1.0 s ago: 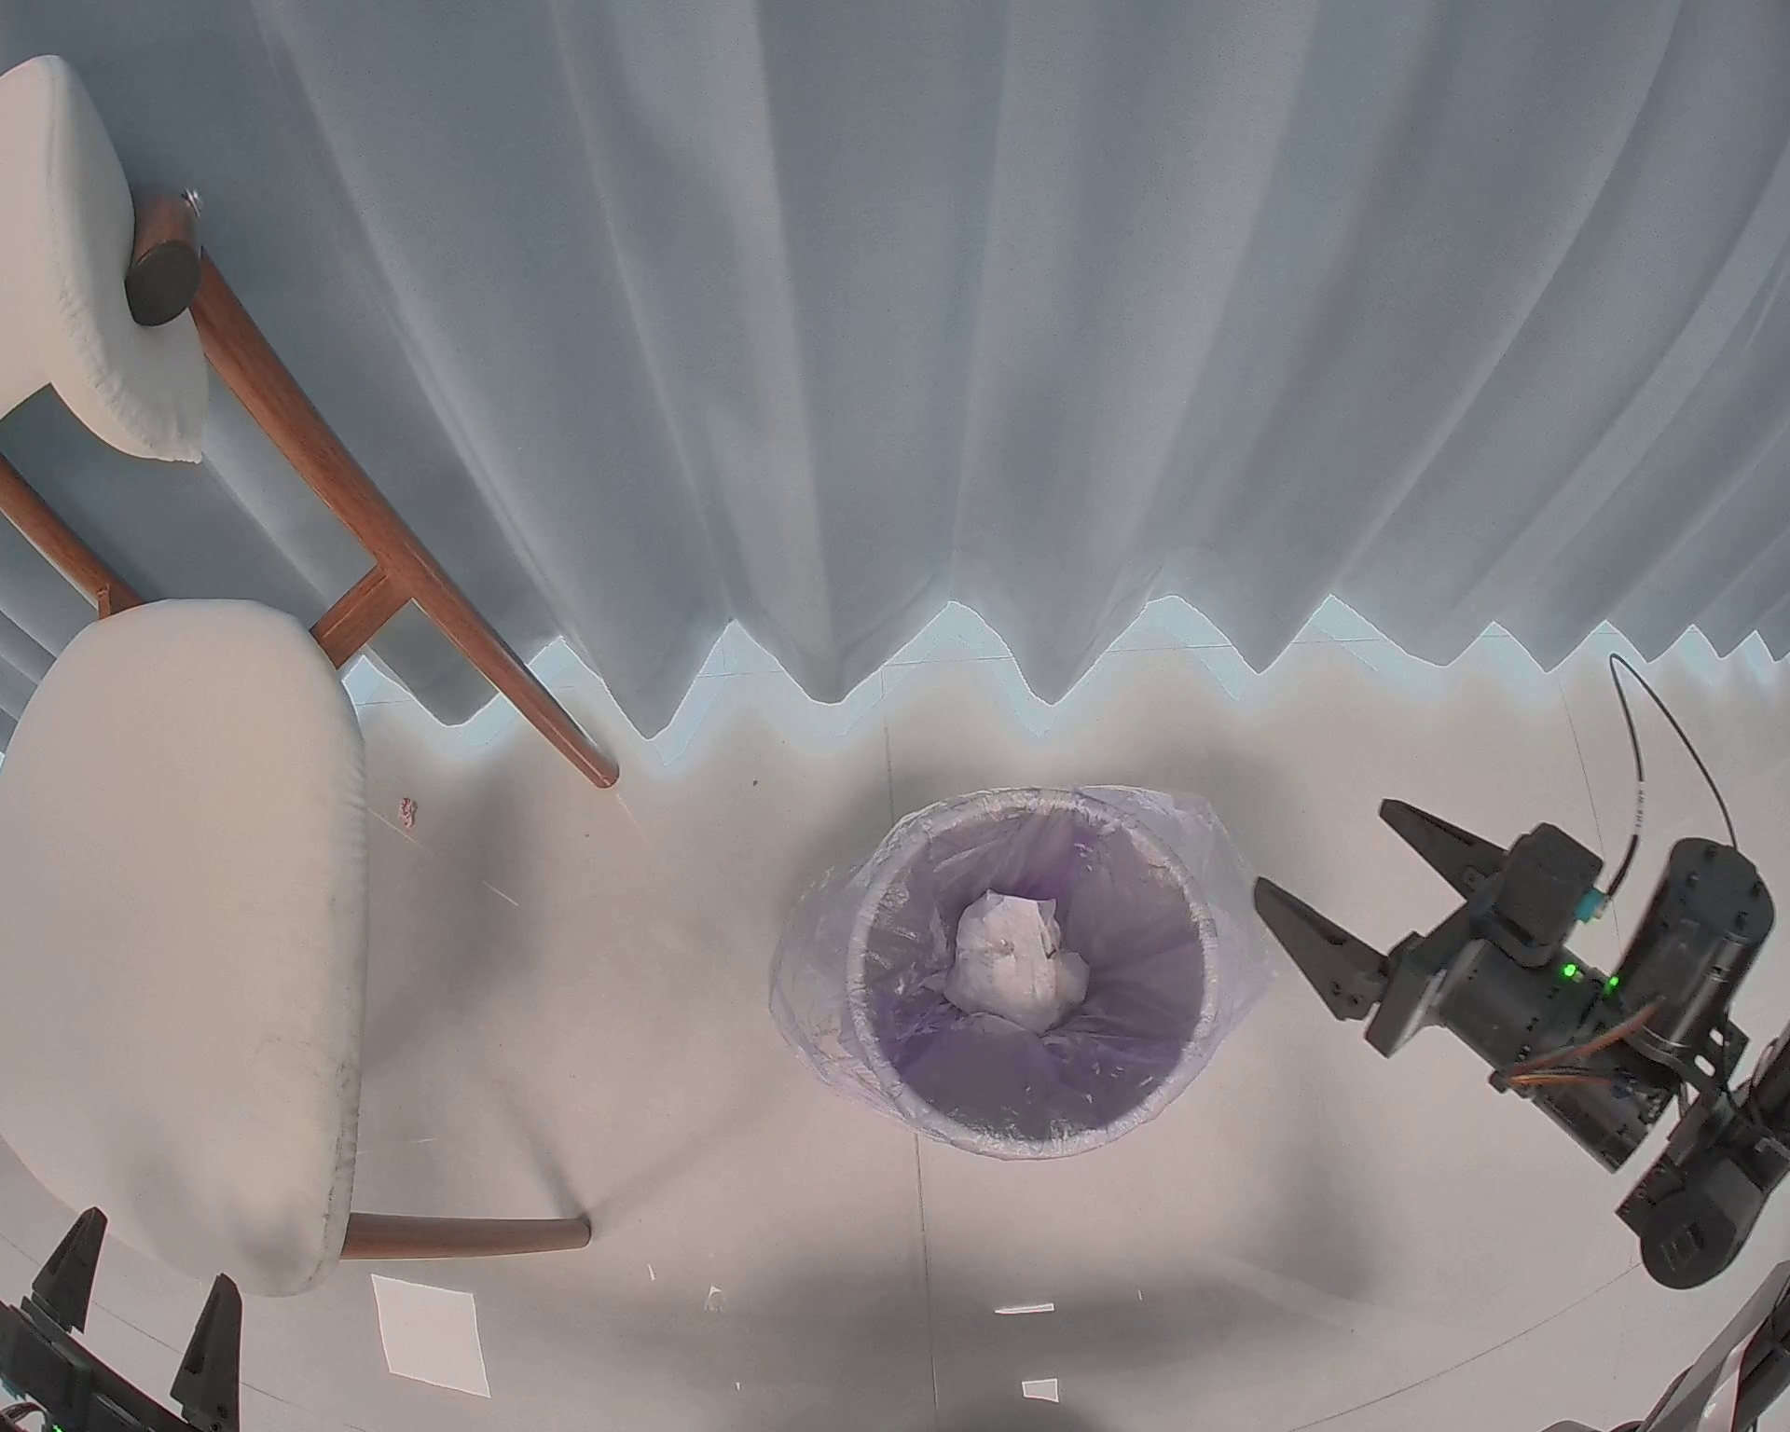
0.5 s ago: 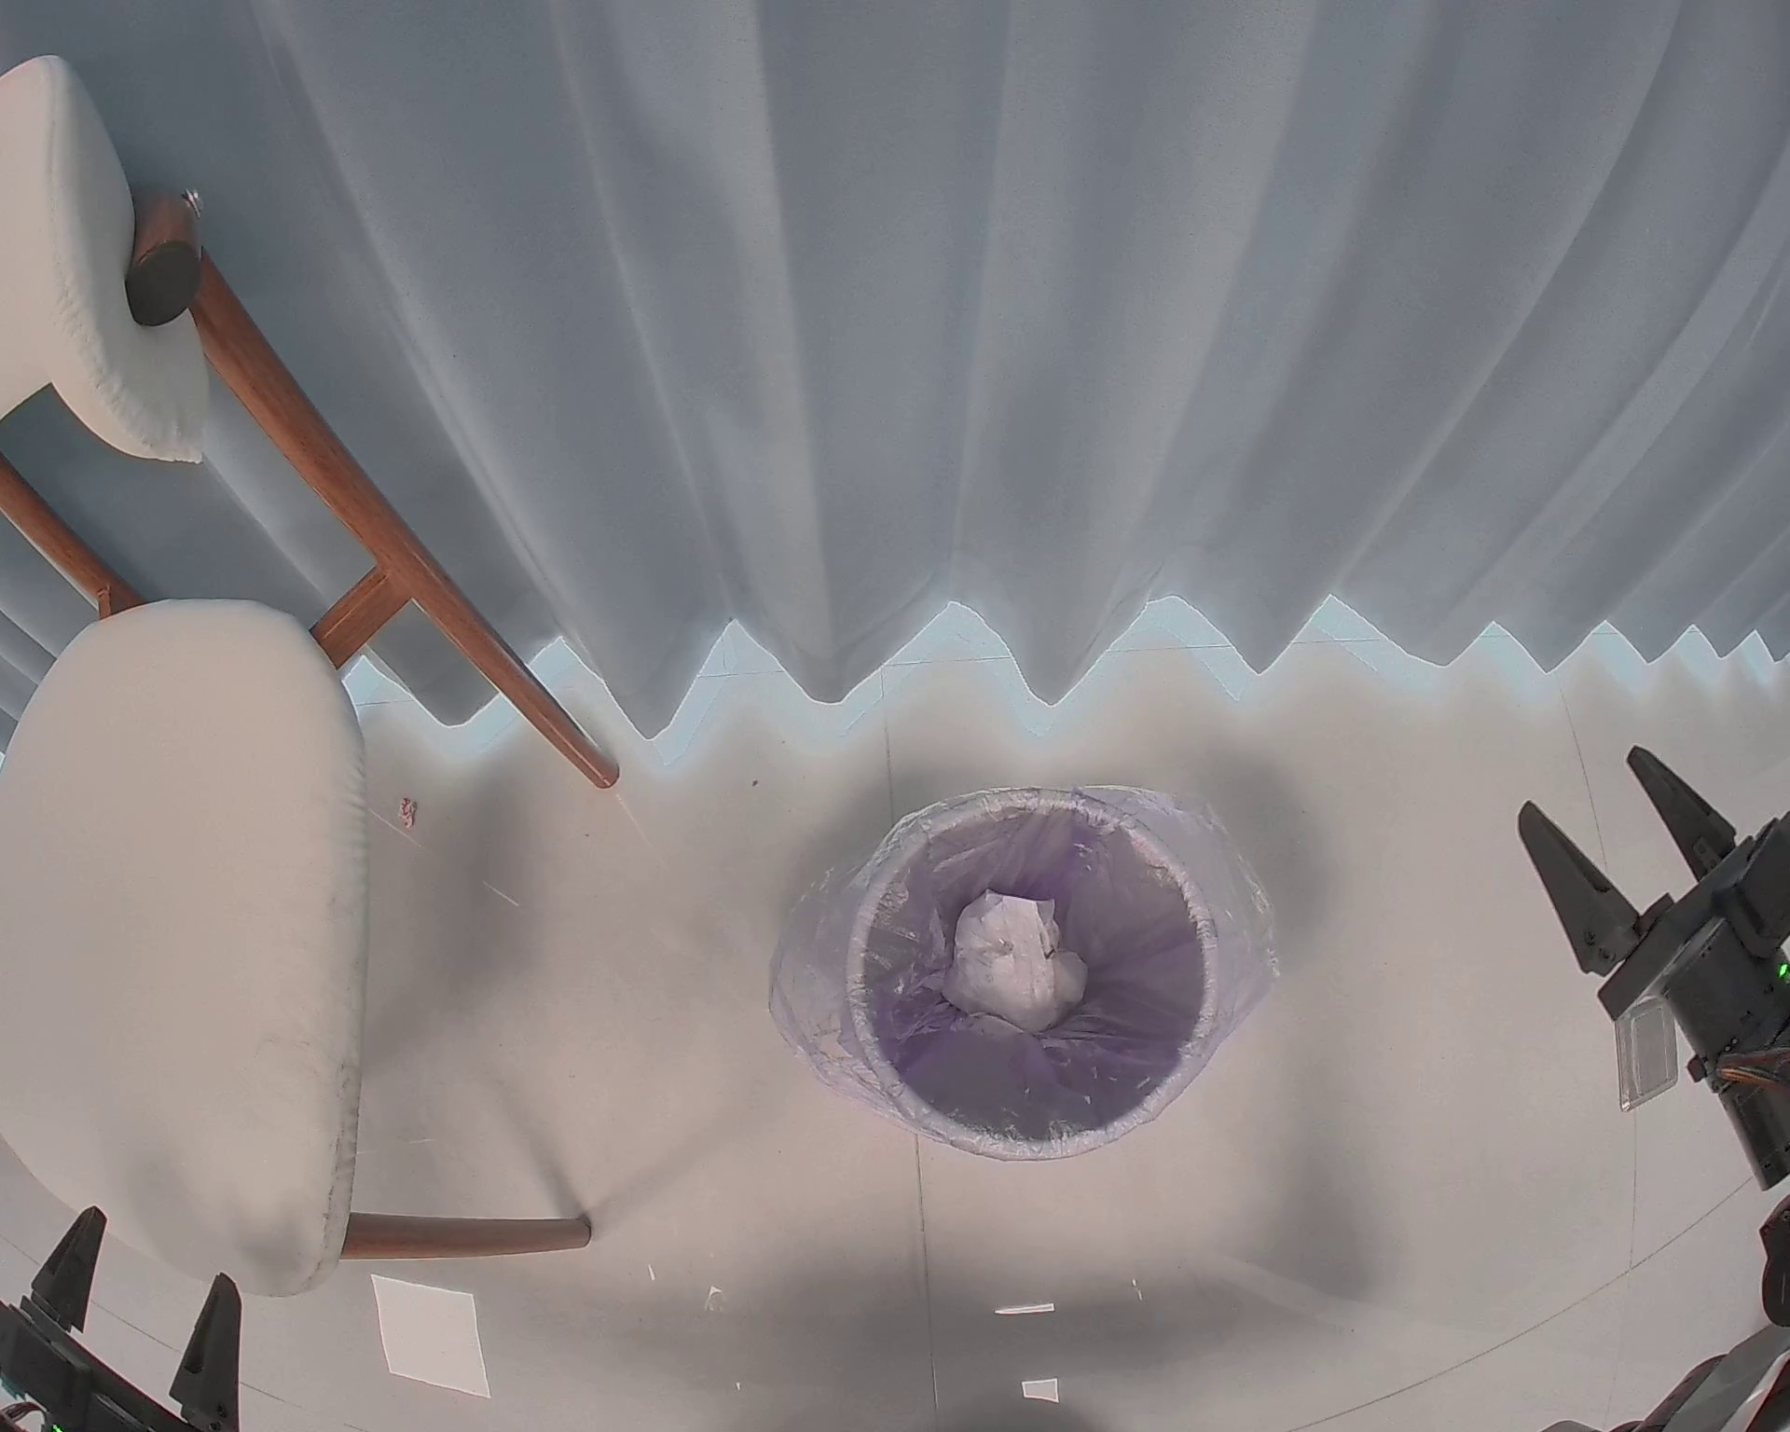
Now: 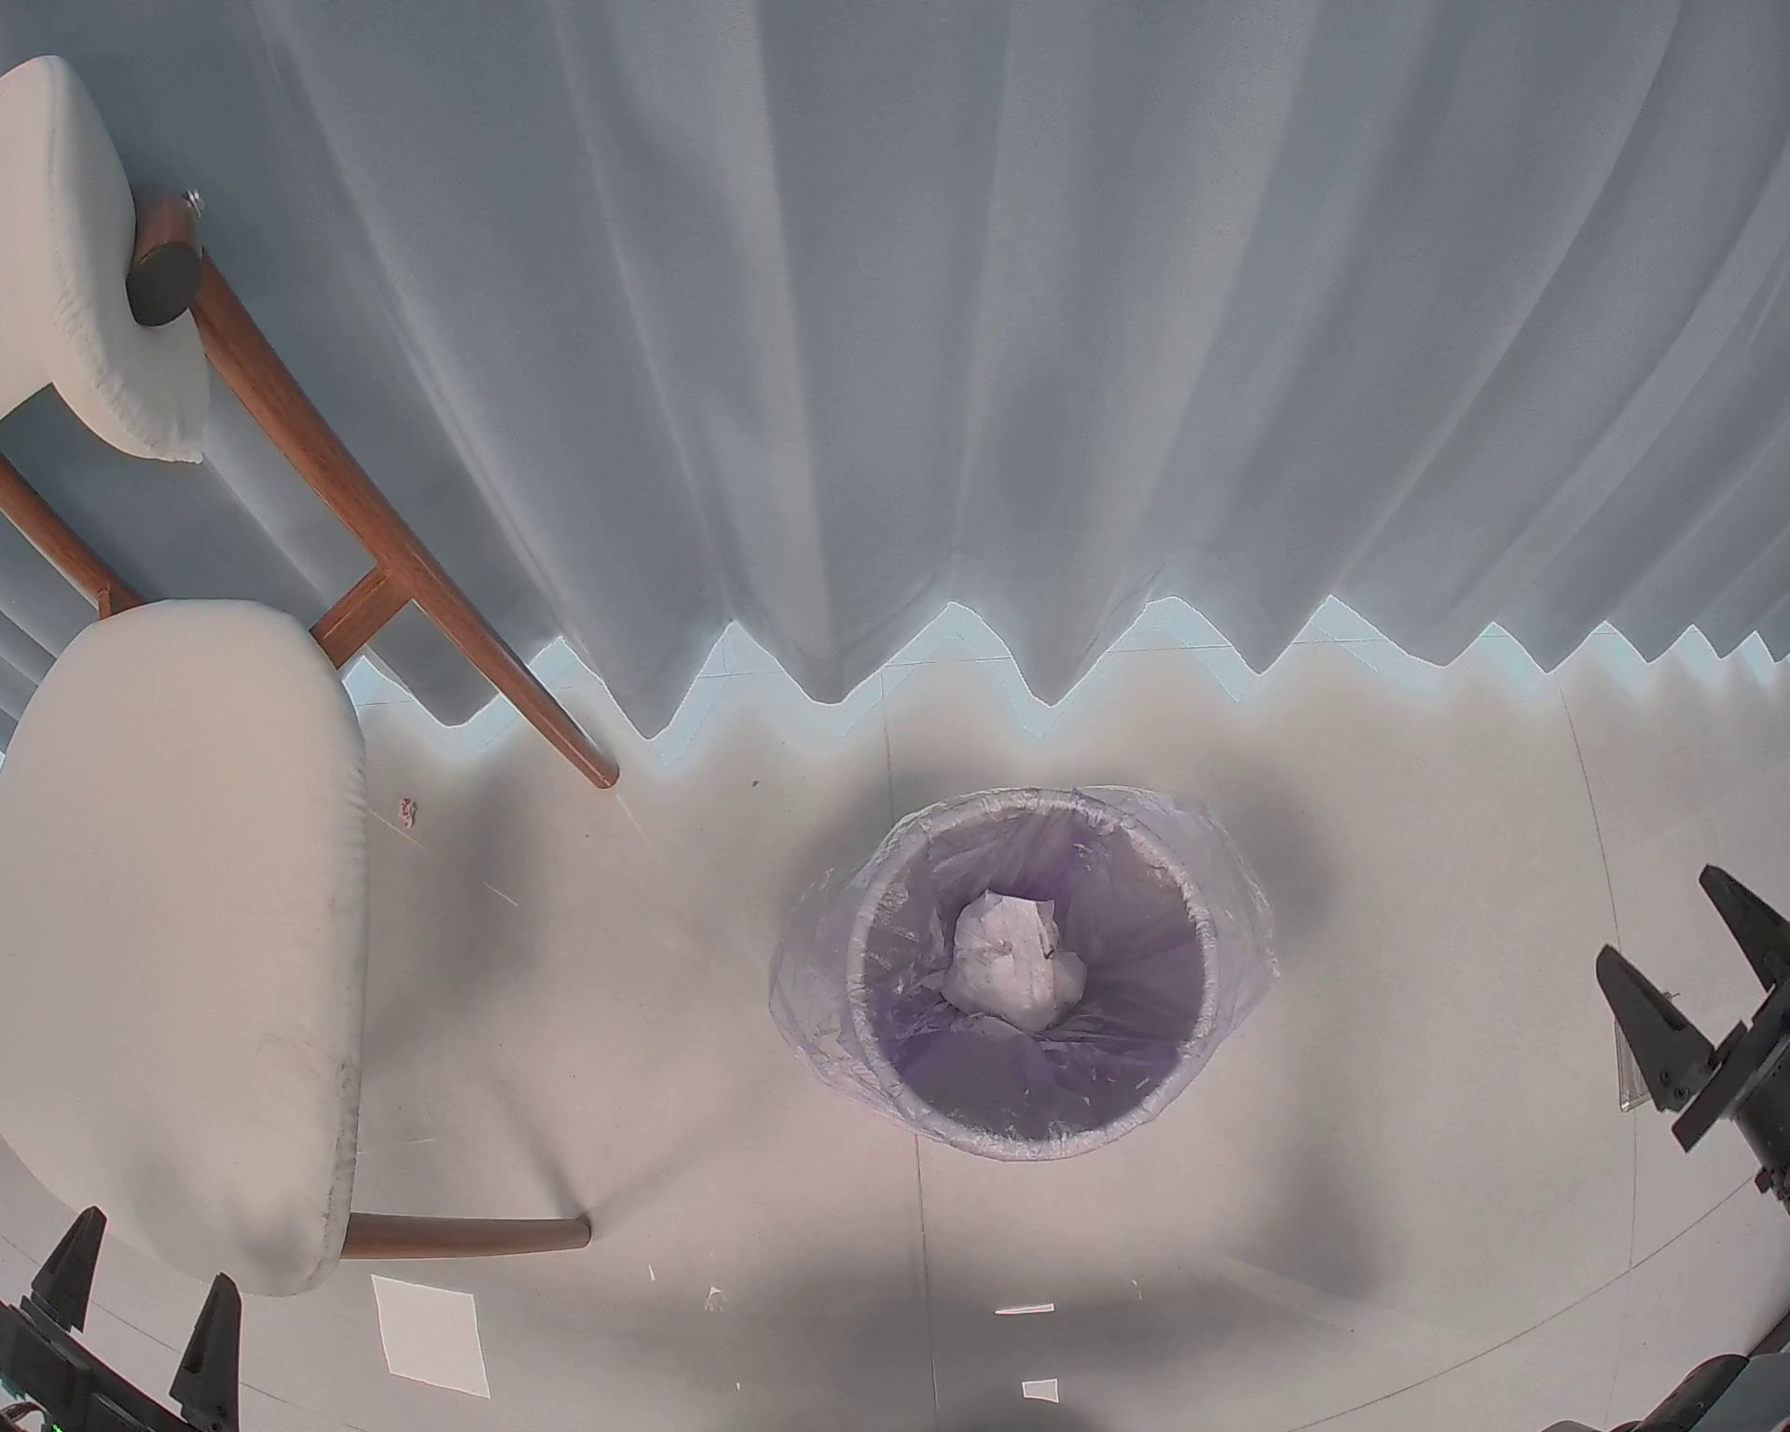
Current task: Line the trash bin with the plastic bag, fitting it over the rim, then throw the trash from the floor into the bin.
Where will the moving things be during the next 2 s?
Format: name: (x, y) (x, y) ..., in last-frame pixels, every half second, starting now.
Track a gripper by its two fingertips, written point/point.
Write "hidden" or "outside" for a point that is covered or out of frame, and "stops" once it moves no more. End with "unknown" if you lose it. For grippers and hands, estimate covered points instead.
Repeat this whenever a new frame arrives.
robot's right gripper: (1603, 967)/(1699, 889) (1688, 1122)/(1775, 1015) (1673, 1237)/(1769, 1119) (1660, 1235)/(1754, 1143) (1656, 1240)/(1751, 1145)

